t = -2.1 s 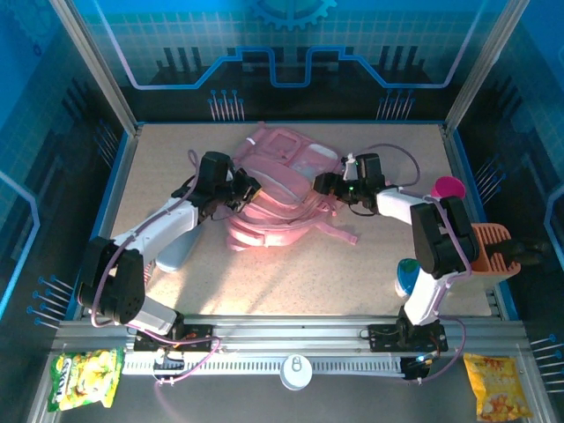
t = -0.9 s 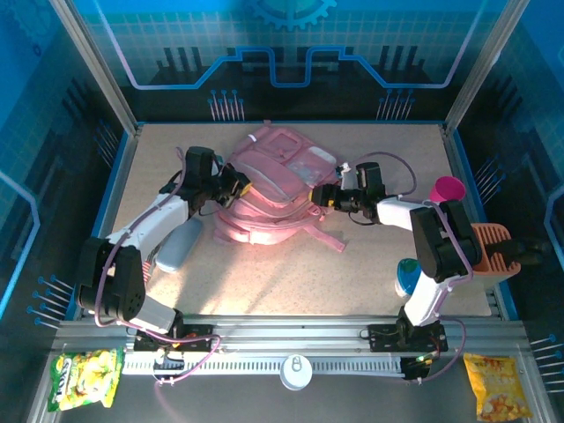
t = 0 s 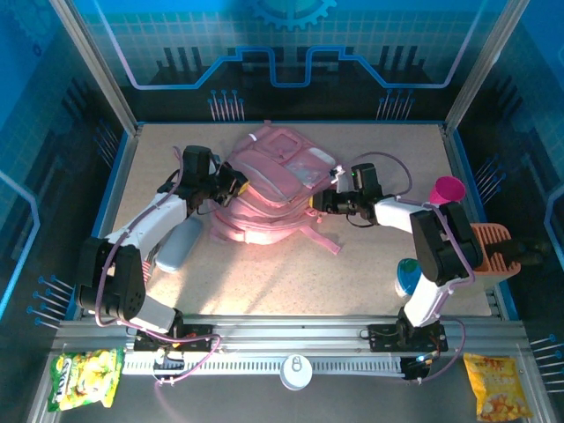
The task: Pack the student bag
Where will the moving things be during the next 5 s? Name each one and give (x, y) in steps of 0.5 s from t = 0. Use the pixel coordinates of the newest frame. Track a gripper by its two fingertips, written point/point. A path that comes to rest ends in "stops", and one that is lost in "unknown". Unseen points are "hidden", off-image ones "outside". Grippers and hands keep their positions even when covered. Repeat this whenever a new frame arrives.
pink backpack: (278, 185) (279, 185) (284, 183) (296, 183) stops
robot's left gripper: (248, 182)/(248, 182) (248, 182)/(248, 182) (254, 178)/(254, 178) (267, 180)/(267, 180) (267, 181)/(267, 181) (267, 180)/(267, 180) (262, 186)/(266, 177) (257, 206)/(270, 200) (276, 222)/(289, 223) (277, 222)/(284, 222) (280, 222)/(281, 222)
robot's right gripper: (310, 203)/(315, 203) (318, 201)/(319, 201) (298, 218)/(298, 217) (281, 222)/(284, 221) (311, 212)/(321, 217) (307, 210)/(312, 217) (304, 210)/(306, 212) (304, 205)/(305, 206) stops

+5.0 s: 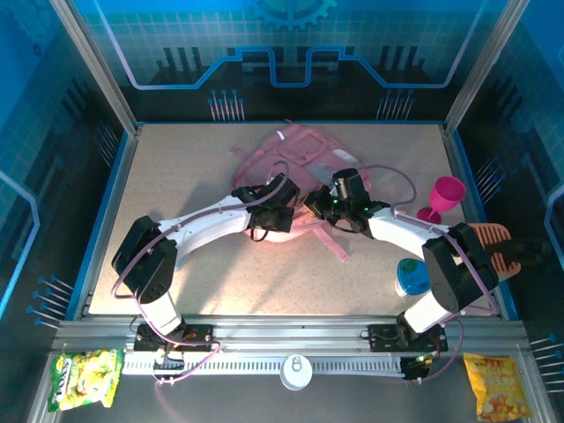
robot's left gripper: (280, 222)/(280, 222) (261, 212)/(261, 212) (283, 219)/(283, 219) (309, 224)/(309, 224) (309, 224)/(309, 224) (305, 226)/(305, 226) (273, 224)/(274, 224) (258, 212)/(258, 212) (258, 200)/(258, 200) (256, 187)/(257, 187) (220, 191)/(242, 187)
robot's right gripper: (305, 202)/(306, 203) (316, 200)/(317, 202) (329, 187)/(334, 192) (339, 188)/(347, 200) (327, 193)/(333, 203) (329, 198)/(330, 199) (337, 192)/(337, 192) (336, 190)/(337, 191) (340, 192)/(340, 192) (339, 191)/(339, 192) (333, 188)/(343, 198)

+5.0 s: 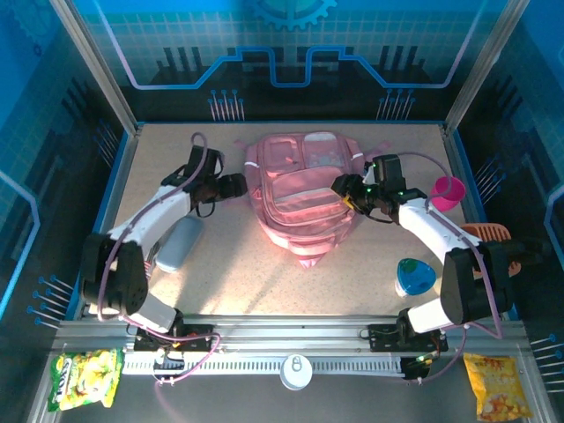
light blue pencil case: (180, 243) (180, 243) (183, 242) (216, 234) (214, 230) (213, 226) (213, 225) (217, 222) (228, 216) (238, 210) (243, 207)
robot's left gripper: (219, 192)/(241, 187) (170, 240)/(198, 225) (172, 254)/(196, 237) (208, 246)/(230, 229) (206, 224)/(236, 217) (202, 220)/(232, 219) (200, 223)/(228, 221) (203, 222)/(230, 219) (215, 213)/(232, 208) (235, 204)/(247, 194) (240, 201)/(252, 188)
robot's right gripper: (333, 188)/(343, 198) (329, 188)/(346, 200) (324, 191)/(345, 203) (323, 192)/(343, 203) (319, 191)/(342, 204) (317, 192)/(342, 204) (315, 194)/(340, 205) (315, 194)/(339, 206) (297, 201)/(321, 209) (249, 223)/(272, 221) (245, 222)/(258, 221)

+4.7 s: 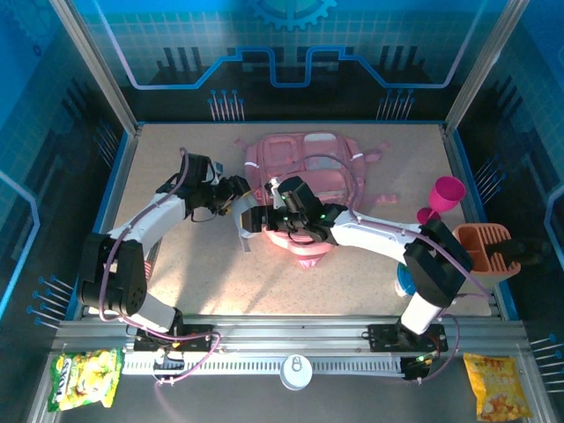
light blue pencil case: (242, 208) (243, 207) (292, 178) (338, 171) (363, 176) (370, 179) (358, 198) (318, 204) (309, 189) stops
robot's left gripper: (239, 202)/(250, 191) (236, 201)/(251, 184) (231, 193)/(255, 184) (279, 200)/(300, 212) (294, 202)/(306, 216) (297, 204)/(300, 207) (288, 177)/(288, 178) (295, 175)/(295, 175) stops
robot's right gripper: (244, 221)/(265, 218) (247, 222)/(255, 221) (289, 192)/(297, 193) (342, 188)/(350, 192) (358, 191)/(366, 196) (364, 193)/(373, 198) (361, 211)/(370, 217) (323, 217)/(329, 224) (313, 192)/(319, 200) (322, 197)/(332, 212) (316, 215)/(324, 224)

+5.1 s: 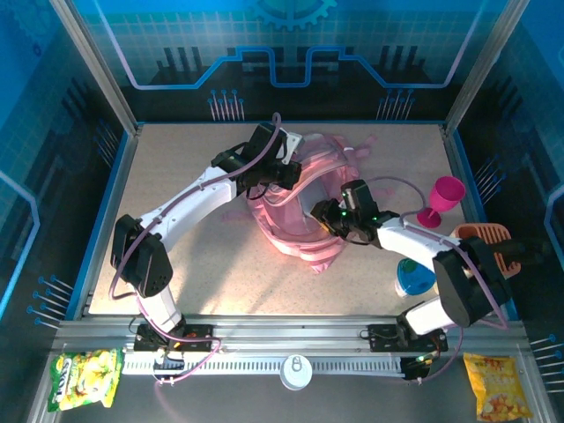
pink backpack: (303, 194) (303, 194) (303, 194) (303, 194) (302, 193) (302, 193) (303, 192) (300, 188) (297, 183) (299, 180) (304, 180)
robot's left gripper: (297, 174)/(298, 174) (298, 174)/(298, 174) (298, 175)/(299, 175) (297, 184)/(310, 187) (255, 189)/(268, 183) (253, 193)/(261, 187) (261, 191)/(266, 186) (263, 187)/(264, 187) (261, 193)/(261, 193) (267, 196)/(267, 196) (285, 202)/(285, 201)
robot's right gripper: (313, 213)/(320, 221) (302, 193)/(305, 196) (313, 198)/(320, 205) (348, 186)/(364, 198) (331, 190)/(349, 201) (322, 195)/(339, 205) (317, 202)/(333, 212) (314, 200)/(329, 209) (318, 169)/(333, 176) (308, 190)/(327, 193) (285, 217)/(294, 218)

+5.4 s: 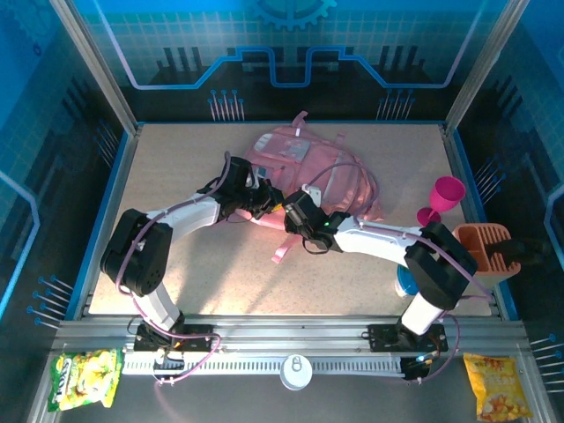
robot's left gripper: (287, 202)/(287, 202) (289, 200)/(289, 200) (281, 201)/(283, 199) (270, 206)/(277, 196) (276, 198)/(276, 198) (276, 198)/(276, 198) (276, 198)/(276, 198) (276, 197)/(276, 197) (276, 197)/(276, 197) (275, 198)/(275, 198) (269, 195)/(270, 193)
robot's right gripper: (291, 216)/(298, 217) (290, 210)/(296, 211) (294, 209)/(294, 209) (292, 209)/(292, 209) (292, 209)/(293, 209) (314, 221)/(314, 221) (308, 221)/(316, 222) (300, 216)/(309, 219) (304, 218)/(308, 219) (308, 219)/(308, 219) (330, 217)/(331, 217)

